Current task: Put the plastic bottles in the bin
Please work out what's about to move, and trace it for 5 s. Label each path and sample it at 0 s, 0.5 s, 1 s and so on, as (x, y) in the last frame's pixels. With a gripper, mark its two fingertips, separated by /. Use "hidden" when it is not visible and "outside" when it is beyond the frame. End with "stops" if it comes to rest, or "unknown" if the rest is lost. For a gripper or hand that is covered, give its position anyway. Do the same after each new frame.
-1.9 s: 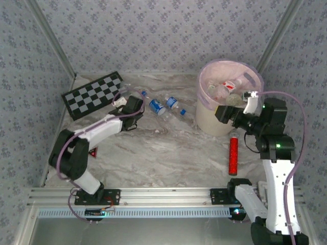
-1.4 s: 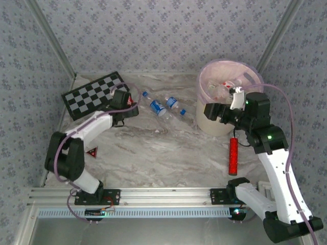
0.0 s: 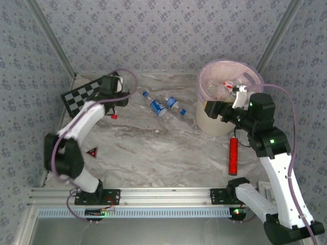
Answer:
clear cola bottle with red label: (118, 95) (151, 109) (163, 116) (179, 107) (198, 95) (216, 83) (223, 86) (229, 90) (228, 93) (215, 96) (207, 98)
cream bin with pink liner: (226, 97) (226, 97) (226, 97) (226, 97) (226, 97) (226, 97) (231, 98) (236, 99) (235, 101) (225, 105) (219, 107)
red tube with silver cap: (234, 154) (234, 154) (234, 154) (234, 154) (234, 154) (234, 154) (238, 156) (242, 157) (245, 158) hidden hidden
robot's left gripper: (116, 97)/(125, 98) (148, 115)/(154, 118) (159, 115)/(165, 120) (161, 112)/(170, 119) (149, 113)/(164, 120) (144, 119)/(160, 124) (137, 119)/(153, 122) (134, 121)/(151, 122) (134, 122)/(150, 123) (130, 125)/(147, 124) (135, 117)/(152, 113)
robot's right gripper: (205, 103)/(219, 103) (170, 94)/(184, 92) (168, 97)/(180, 96) (174, 93)/(181, 92) (229, 59)/(240, 58) (221, 62)/(231, 63) (205, 62)/(213, 62) (230, 71)/(238, 73) (238, 75)/(244, 78) (211, 80)/(216, 82) (216, 69)/(231, 73)

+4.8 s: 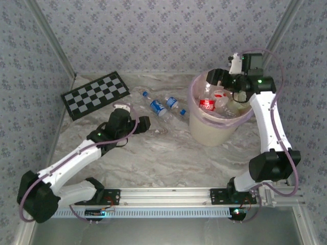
clear cola bottle with red label: (207, 98) (207, 98) (207, 98) (207, 98) (206, 98) (207, 98) (207, 98) (207, 98) (207, 98) (206, 97) (201, 96)
large blue-label Pepsi bottle: (158, 108) (158, 108) (155, 104) (152, 101) (151, 100) (158, 103) (170, 98) (190, 83) (229, 79) (224, 94) (215, 97)
robot's left gripper: (130, 122)/(147, 120) (142, 112)/(158, 107) (152, 119)/(167, 112) (157, 117)/(164, 114) (144, 111)/(151, 109) (153, 118)/(158, 121) (157, 119)/(162, 122) (151, 116)/(164, 122) (146, 119)/(162, 120) (147, 122)/(163, 122) (148, 115)/(164, 112)
robot's right gripper: (208, 78)/(221, 82) (217, 77)/(232, 80) (219, 94)/(236, 97) (217, 101)/(233, 104) (203, 94)/(217, 96) (166, 89)/(181, 87) (164, 90)/(173, 89) (172, 77)/(178, 77) (242, 67)/(250, 68) (227, 82)/(234, 82) (215, 87)/(223, 87)

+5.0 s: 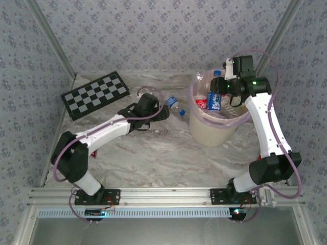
clear cola bottle with red label: (200, 96) (202, 97) (204, 99) (207, 100) stops
small blue-label Pepsi bottle: (174, 105) (174, 105) (173, 106) (170, 107) (164, 109) (157, 107) (154, 115) (157, 112) (176, 103) (201, 96) (240, 98)
robot's left gripper: (148, 115)/(165, 111) (155, 115)/(171, 110) (165, 106)/(180, 101) (167, 109)/(176, 105) (160, 112)/(168, 109) (154, 106)/(162, 104) (151, 115)/(158, 117) (158, 110)/(163, 113) (164, 112)/(169, 115) (155, 109)/(166, 114) (151, 113)/(164, 117)
robot's right gripper: (214, 87)/(223, 88) (223, 79)/(243, 81) (206, 80)/(218, 80) (204, 71)/(212, 71) (206, 78)/(216, 78) (210, 74)/(224, 74) (174, 100)/(187, 97) (159, 106)/(171, 102) (160, 101)/(167, 100) (213, 75)/(223, 75) (243, 81)/(254, 85)

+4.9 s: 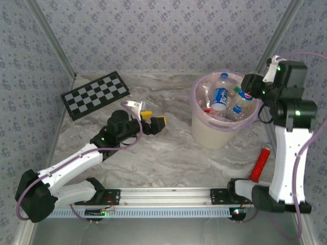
clear cola bottle with red label: (208, 102) (199, 98) (185, 94) (170, 91) (174, 93) stops
large blue-label Pepsi bottle: (220, 95) (210, 93) (196, 87) (181, 79) (180, 84) (182, 85) (184, 84) stops
small blue-label Pepsi bottle: (243, 99) (227, 96) (209, 94) (193, 94) (199, 95) (201, 95) stops
cream bin with pink liner: (222, 109) (216, 104) (203, 100) (185, 96) stops
robot's left gripper: (152, 113)/(165, 117) (144, 115)/(159, 118) (127, 116)/(143, 115) (127, 108)/(143, 106) (138, 94)/(153, 92) (147, 88)/(162, 85) (148, 85)/(163, 81) (137, 76)/(154, 76) (92, 105)/(113, 103) (91, 124)/(110, 121) (96, 116)/(114, 116)
robot's right gripper: (247, 80)/(259, 83) (228, 86)/(238, 89) (201, 85)/(210, 87) (189, 84)/(201, 84) (194, 69)/(209, 67) (186, 89)/(194, 87) (189, 83)/(200, 80) (216, 79)/(238, 80) (235, 105)/(256, 112) (232, 128)/(250, 135) (231, 124)/(249, 131)

